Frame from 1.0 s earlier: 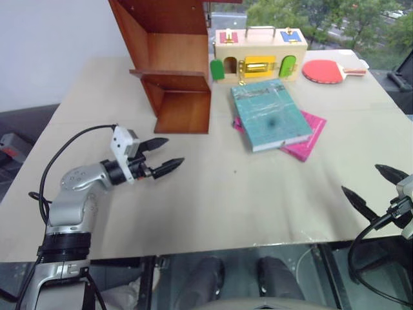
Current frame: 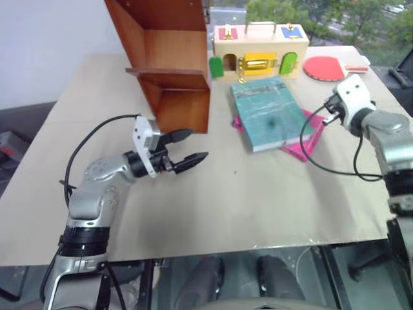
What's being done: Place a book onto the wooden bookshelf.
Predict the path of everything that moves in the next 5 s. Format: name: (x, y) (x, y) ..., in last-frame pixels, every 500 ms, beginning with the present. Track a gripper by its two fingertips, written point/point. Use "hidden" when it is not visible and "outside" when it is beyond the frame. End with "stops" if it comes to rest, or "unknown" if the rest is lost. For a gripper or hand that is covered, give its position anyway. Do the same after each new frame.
teal book: (270, 114) (265, 112) (265, 112) (267, 108) (271, 106) (269, 116) (258, 114) (252, 116) (257, 116) (264, 119) (268, 119)
left gripper: (194, 131)/(208, 153) (188, 132)/(205, 154) (187, 132)/(203, 154) (176, 134)/(193, 155) (170, 137)/(187, 156) (173, 132)/(190, 151) (180, 133)/(197, 153) (179, 136)/(197, 156) (192, 136)/(207, 154) (229, 137)/(236, 141) (254, 127)/(248, 139)
right gripper: (325, 120)/(334, 110) (278, 116)/(285, 114) (290, 134)/(297, 132) (267, 135)/(274, 129) (263, 142)/(270, 132) (278, 99)/(284, 97) (298, 98)/(303, 101) (283, 103)/(288, 103) (310, 125)/(330, 108) (283, 171)/(310, 145) (273, 164)/(302, 139)

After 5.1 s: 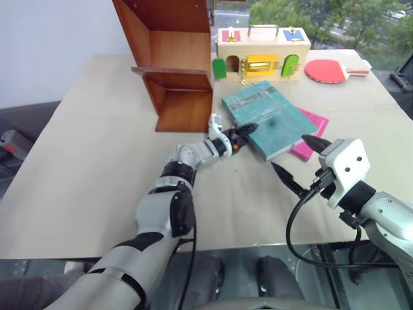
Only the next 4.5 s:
teal book: (268, 119) (272, 109) (283, 58) (252, 26) (173, 53) (174, 63) (175, 62) (183, 61) (187, 59) (192, 57)
left gripper: (258, 125)/(250, 139) (254, 121)/(251, 125) (243, 65)/(242, 71) (205, 23)/(205, 32) (149, 43)/(148, 52) (152, 55)/(152, 68) (161, 65)/(167, 82) (223, 81)/(229, 86) (263, 92)/(257, 115) (279, 90)/(267, 122)
right gripper: (271, 161)/(301, 136) (280, 163)/(312, 140) (295, 156)/(330, 132) (300, 141)/(337, 115) (293, 127)/(327, 99) (289, 125)/(322, 94) (291, 126)/(321, 94) (296, 131)/(326, 98) (305, 134)/(340, 103) (304, 132)/(339, 101)

